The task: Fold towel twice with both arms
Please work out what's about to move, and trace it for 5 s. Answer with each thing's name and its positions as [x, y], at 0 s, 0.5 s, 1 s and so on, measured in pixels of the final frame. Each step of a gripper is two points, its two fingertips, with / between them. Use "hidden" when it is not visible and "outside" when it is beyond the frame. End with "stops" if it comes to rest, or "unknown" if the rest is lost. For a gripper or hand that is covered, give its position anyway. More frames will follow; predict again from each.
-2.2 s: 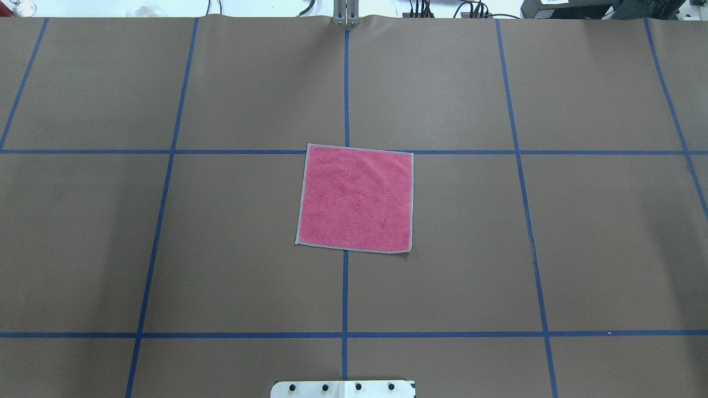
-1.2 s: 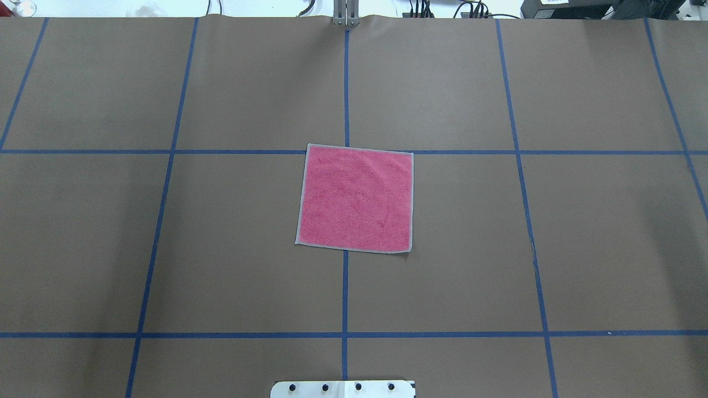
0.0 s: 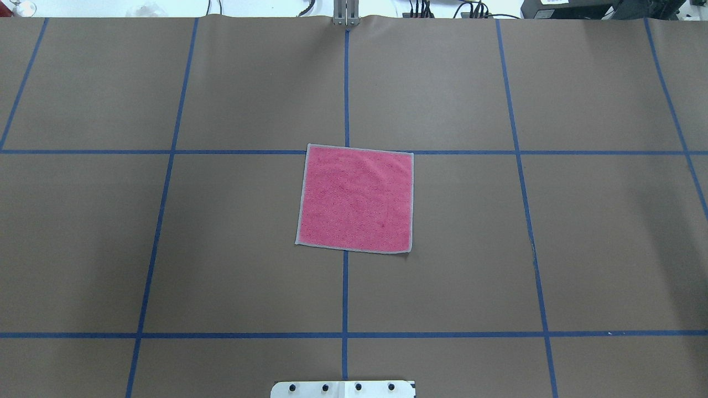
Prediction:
robot's left gripper: outside outside [50, 114]/[86, 122] [133, 146]/[173, 145] [191, 174]/[231, 167] [205, 177]/[245, 168] [213, 187]/[251, 174] [230, 202]/[267, 185] [231, 206]/[268, 189] stops
robot's right gripper: outside outside [702, 145]/outside [606, 142]/[643, 147] [504, 150]/[541, 165] [436, 176]/[466, 201] [407, 206]/[433, 236] [390, 219]/[416, 250] [393, 227]/[418, 255] [396, 232]/[410, 248] [400, 235]/[408, 243]

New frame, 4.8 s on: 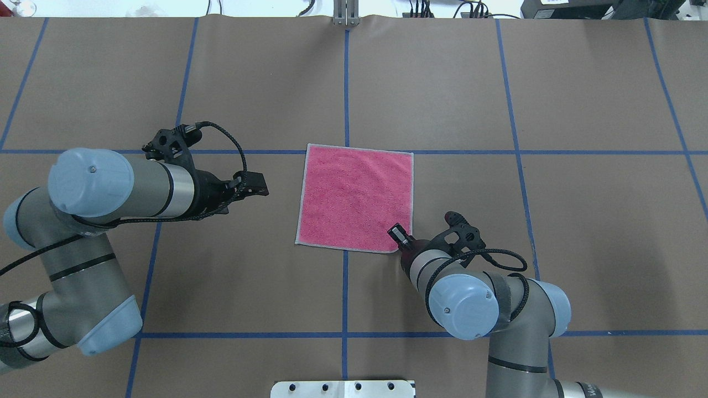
robot's left gripper: [229, 208]/[265, 191] [229, 211]/[266, 195] [242, 222]/[279, 206] [271, 220]/[303, 200] [285, 223]/[312, 198] [287, 236]/[314, 212] [288, 240]/[315, 218] [291, 239]/[315, 218] [294, 238]/[318, 218] stops

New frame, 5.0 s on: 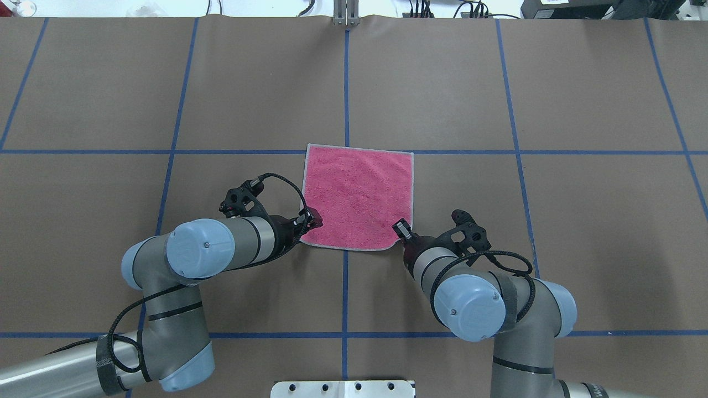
robot's left gripper: [299, 238]/[320, 221] [302, 236]/[316, 225] [302, 235]/[315, 226] [304, 234]/[313, 228] [296, 236]/[304, 231] [294, 241]/[302, 236] stops

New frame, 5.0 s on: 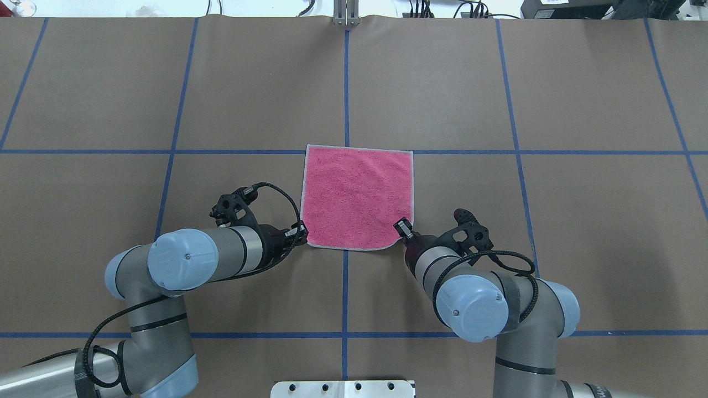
pink and gray towel: [357, 199] [364, 212] [367, 217] [368, 209] [368, 199] [368, 193] stops
robot's left gripper: [304, 238]/[304, 238] [311, 237]/[311, 237] [313, 237]/[314, 237] [317, 217]/[317, 217] [325, 185]/[325, 185] [322, 171]/[322, 171] [325, 166]/[325, 165] [323, 162]/[325, 161] [305, 167]/[335, 150] [301, 178]/[335, 162] [303, 191]/[334, 172]
robot's right gripper: [407, 233]/[407, 234] [413, 252]/[413, 253] [410, 259]/[410, 259] [406, 228]/[407, 229] [419, 199]/[419, 200] [422, 179]/[422, 179] [423, 173]/[423, 173] [418, 167]/[422, 172] [413, 146]/[436, 172] [440, 145]/[478, 164] [502, 140]/[549, 142]

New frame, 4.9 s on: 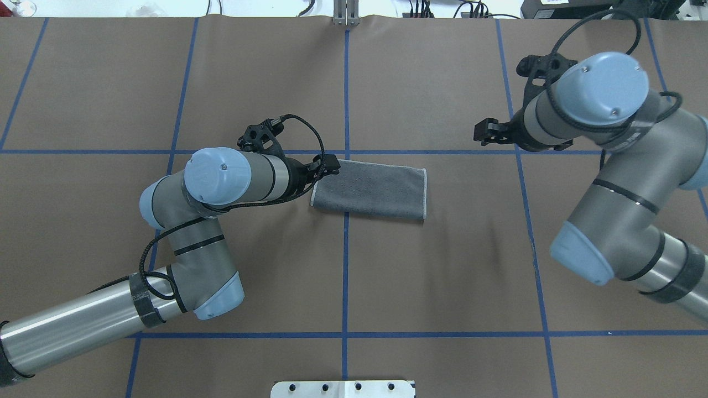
pink and gray towel: [370, 189] [370, 189] [370, 189] [370, 189] [370, 189] [370, 189] [370, 189] [371, 188] [371, 188] [367, 189] [344, 191]
robot's left gripper: [303, 189]/[335, 170] [306, 200]/[335, 182] [308, 209]/[337, 191] [309, 206]/[335, 190] [312, 203]/[333, 190] [311, 203]/[332, 191] [314, 202]/[329, 193] [315, 201]/[324, 196] [312, 202]/[321, 197] [316, 200]/[319, 198] [285, 200]/[285, 200]
robot's right gripper: [486, 142]/[532, 147] [528, 136]/[575, 134] [530, 136]/[577, 133] [530, 136]/[577, 133] [530, 135]/[577, 132] [530, 134]/[577, 132] [530, 134]/[577, 132] [530, 134]/[578, 132] stops

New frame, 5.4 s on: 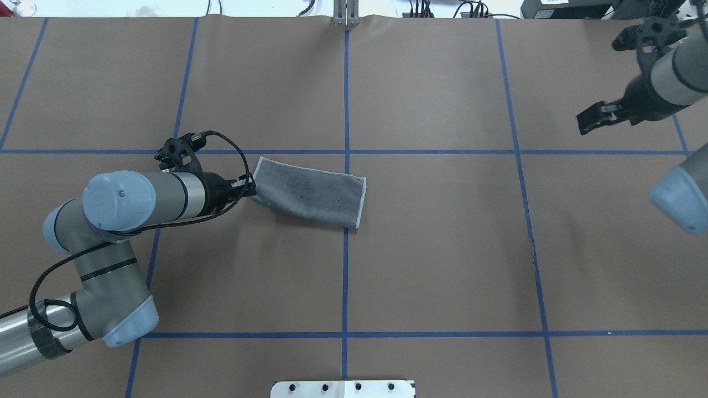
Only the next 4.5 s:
pink and gray towel: [310, 193] [310, 193] [312, 194] [323, 196] [334, 198] stops
robot's left gripper: [253, 191]/[254, 191] [249, 185]/[249, 185] [273, 177]/[274, 177] [326, 184]/[327, 184] [350, 198]/[351, 198] [358, 200]/[363, 199] [343, 200]/[378, 193] [280, 177]/[325, 177] [117, 136]/[162, 150] outside
robot's right gripper: [581, 131]/[628, 121] [685, 129]/outside outside outside outside outside outside outside outside outside

